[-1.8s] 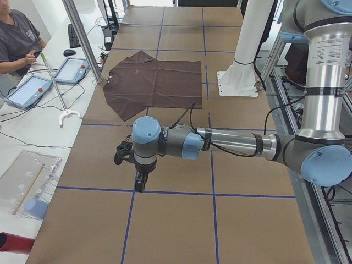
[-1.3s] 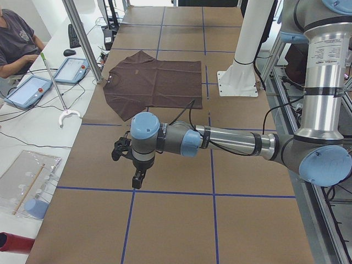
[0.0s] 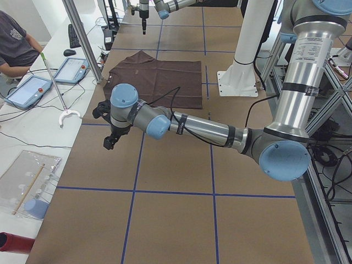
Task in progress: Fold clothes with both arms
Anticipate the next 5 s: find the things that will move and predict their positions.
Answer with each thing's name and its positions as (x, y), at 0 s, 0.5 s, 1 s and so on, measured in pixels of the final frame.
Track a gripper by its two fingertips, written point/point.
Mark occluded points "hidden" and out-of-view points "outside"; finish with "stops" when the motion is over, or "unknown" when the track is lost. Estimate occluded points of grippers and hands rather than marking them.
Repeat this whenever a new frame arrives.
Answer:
robot's left gripper: (111, 147)/(125, 134) (109, 151)/(123, 139) (109, 152)/(123, 139) (109, 152)/(123, 139) (109, 152)/(123, 139) (109, 152)/(123, 140) (108, 152)/(122, 139) (108, 152)/(122, 139) (109, 152)/(122, 139) (109, 145)/(121, 132) (118, 116)/(125, 104)
robot's right gripper: (145, 35)/(145, 31) (143, 43)/(143, 38) (140, 51)/(140, 45) (141, 54)/(141, 48) (142, 55)/(142, 50) (141, 54)/(141, 53) (137, 52)/(137, 52) (132, 58)/(132, 58) (133, 66)/(133, 66) (134, 69)/(135, 65) (139, 58)/(140, 52)

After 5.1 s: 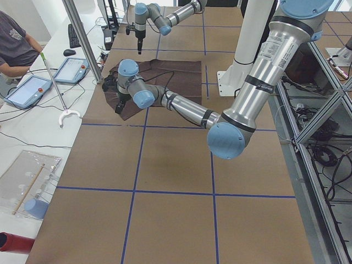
robot's left gripper: (119, 113)/(126, 101) (124, 113)/(128, 102) (122, 119)/(125, 108) (122, 122)/(124, 112) (122, 123)/(124, 115) (122, 120)/(123, 116) (122, 116)/(122, 115) (124, 104)/(124, 104) (128, 85)/(128, 84) (133, 83)/(133, 83) (136, 82)/(136, 76)
robot's right gripper: (140, 55)/(141, 49) (145, 40)/(145, 34) (148, 38)/(148, 32) (150, 40)/(149, 35) stops

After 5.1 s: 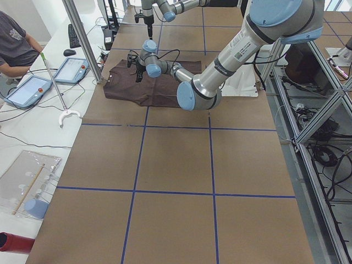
robot's left gripper: (137, 82)/(137, 75) (146, 86)/(147, 75) (155, 83)/(157, 71) (157, 80)/(159, 68) (157, 80)/(159, 68) (157, 80)/(159, 69) (157, 81)/(159, 69) (157, 81)/(159, 69) (157, 81)/(159, 70) (165, 90)/(165, 78) (193, 101)/(189, 91)
robot's right gripper: (152, 41)/(152, 36) (164, 42)/(165, 38) (180, 48)/(180, 43) (192, 58)/(192, 52) (199, 64)/(198, 58) (199, 66)/(199, 60) (199, 65)/(199, 59) (199, 65)/(199, 61) (199, 63)/(199, 63) (199, 62)/(199, 61) (199, 60)/(199, 60)

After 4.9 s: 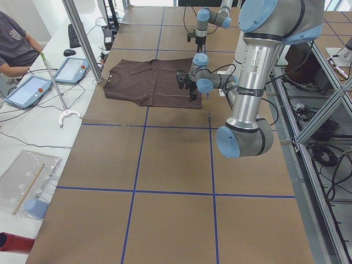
dark brown T-shirt: (155, 82) (155, 82) (155, 82) (156, 82) (156, 82) (156, 82) (156, 81) (163, 81) (170, 81) (176, 81) (169, 82)
robot's left gripper: (190, 101)/(187, 90) (199, 107)/(195, 97) (199, 111)/(195, 101) (202, 112)/(197, 103) (201, 111)/(198, 105) (200, 109)/(199, 106) (200, 104)/(200, 104) (211, 95)/(211, 95) (227, 90)/(227, 89) (219, 86)/(219, 86) (191, 86)/(191, 86)
robot's right gripper: (199, 60)/(199, 60) (198, 59)/(198, 59) (197, 59)/(197, 58) (197, 58)/(197, 58) (197, 58)/(197, 58) (197, 58)/(197, 58) (197, 57)/(197, 57) (206, 51)/(206, 51) (218, 47)/(218, 47) (207, 46)/(207, 46) (182, 45)/(182, 45)

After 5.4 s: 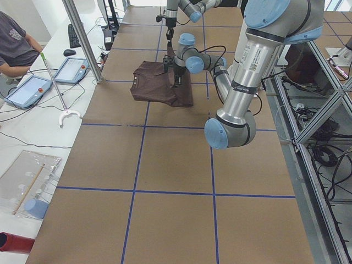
dark brown T-shirt: (164, 82) (160, 82) (158, 82) stops
robot's left gripper: (175, 87)/(175, 87) (156, 93)/(156, 93) (149, 94)/(149, 93) (143, 95)/(143, 95) (138, 97)/(138, 97) (138, 96)/(138, 96) (138, 97)/(137, 93) (139, 98)/(138, 88) (139, 96)/(138, 85) stops
robot's right gripper: (169, 46)/(169, 46) (159, 47)/(159, 47) (151, 50)/(151, 50) (147, 52)/(148, 52) (147, 52)/(147, 52) (147, 52)/(147, 52) (147, 52)/(148, 52) (147, 53)/(151, 50) (164, 57)/(167, 52) (171, 61)/(173, 56) (174, 62)/(175, 59)

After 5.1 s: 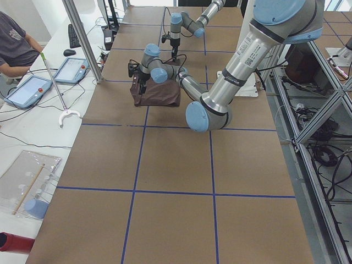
dark brown T-shirt: (156, 83) (156, 83) (156, 83) (157, 83) (166, 79) (176, 74) (183, 72) (188, 70) stops
robot's left gripper: (140, 94)/(139, 84) (140, 94)/(139, 83) (140, 93)/(139, 83) (140, 93)/(139, 83) (140, 93)/(139, 82) (140, 92)/(139, 81) (142, 90)/(141, 79) (168, 90)/(165, 79) (193, 93)/(188, 85) (193, 95)/(189, 89) (187, 92)/(187, 92)
robot's right gripper: (174, 62)/(175, 59) (175, 62)/(176, 60) (175, 62)/(177, 58) (177, 63)/(178, 60) (181, 60)/(181, 60) (204, 56)/(204, 56) (223, 56)/(223, 54) (210, 51)/(211, 47) (194, 43)/(197, 41) (191, 42)/(193, 40) (191, 42)/(193, 40)

